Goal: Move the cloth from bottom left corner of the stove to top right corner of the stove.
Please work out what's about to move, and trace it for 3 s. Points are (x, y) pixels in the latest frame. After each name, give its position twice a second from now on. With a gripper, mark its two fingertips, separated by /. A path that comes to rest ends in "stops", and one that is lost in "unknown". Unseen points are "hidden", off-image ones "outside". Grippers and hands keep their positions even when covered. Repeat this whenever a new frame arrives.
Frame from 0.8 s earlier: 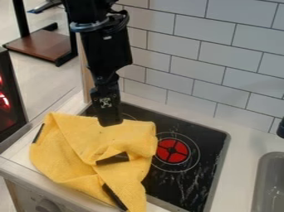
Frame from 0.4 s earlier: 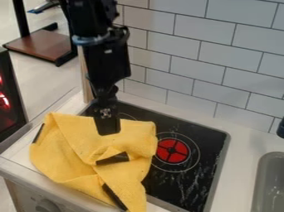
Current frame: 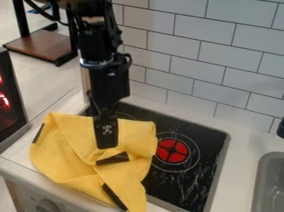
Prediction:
yellow cloth: (98, 155) (100, 155) (102, 155) (129, 146) (173, 146) (175, 145) (176, 145)
black robot gripper: (107, 147)/(97, 127) (112, 156)/(101, 136) (118, 165)/(106, 145) (147, 154)/(135, 136) (192, 154)/(179, 135) (195, 145)/(182, 125) (197, 139)/(183, 119)

